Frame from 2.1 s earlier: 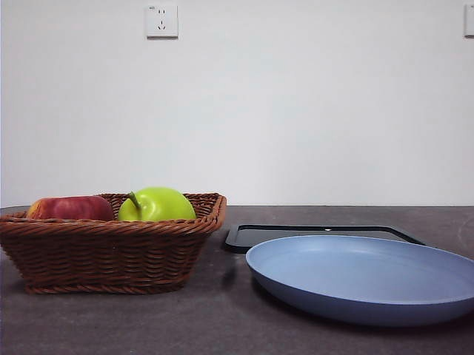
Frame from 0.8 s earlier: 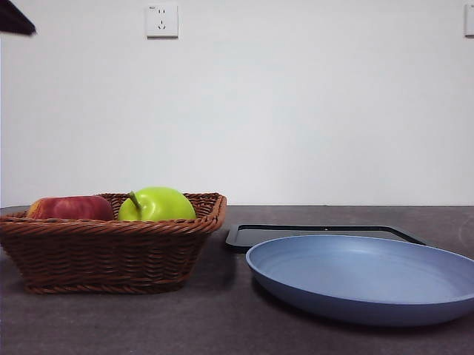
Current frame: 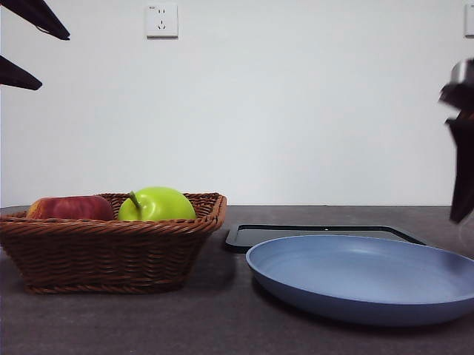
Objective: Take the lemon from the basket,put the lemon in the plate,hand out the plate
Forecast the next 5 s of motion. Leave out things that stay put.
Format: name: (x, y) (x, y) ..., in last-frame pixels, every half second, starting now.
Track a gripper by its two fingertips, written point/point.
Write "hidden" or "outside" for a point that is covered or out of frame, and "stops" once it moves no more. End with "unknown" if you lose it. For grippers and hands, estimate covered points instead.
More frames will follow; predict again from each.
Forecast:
blue plate: (366, 280) (369, 279) (376, 222) (380, 164) (380, 166) (377, 164) (377, 187) (372, 175) (374, 178) (363, 175) (344, 185)
yellow lemon: hidden hidden hidden hidden hidden (154, 108) (293, 40) (370, 144) (380, 149) (388, 153) (355, 173)
left gripper: (41, 86)/(69, 38) (45, 85)/(73, 36) (59, 86)/(97, 38) (121, 138)/(162, 128) (128, 211)/(169, 209) (134, 116)/(175, 119) (262, 51)/(321, 26) (337, 147)/(407, 140) (329, 150)/(401, 126) (268, 75)/(330, 36) outside
right gripper: (454, 222)/(473, 237) (454, 279)/(467, 293) (470, 212)/(473, 225) outside outside outside outside (469, 172)/(473, 184) (470, 174)/(473, 186) (449, 169)/(453, 179) (409, 181)/(419, 188)

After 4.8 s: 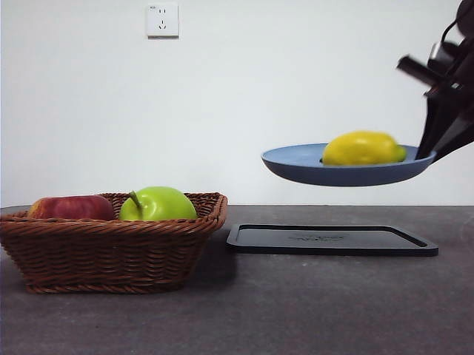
blue plate: (349, 164) (338, 211) (334, 229) stops
yellow lemon: (363, 151) (346, 200) (339, 219) stops
right gripper: (417, 159)/(425, 166) (399, 207)/(411, 215) (394, 192)/(421, 206) (386, 84)/(439, 67) outside outside outside outside outside outside outside

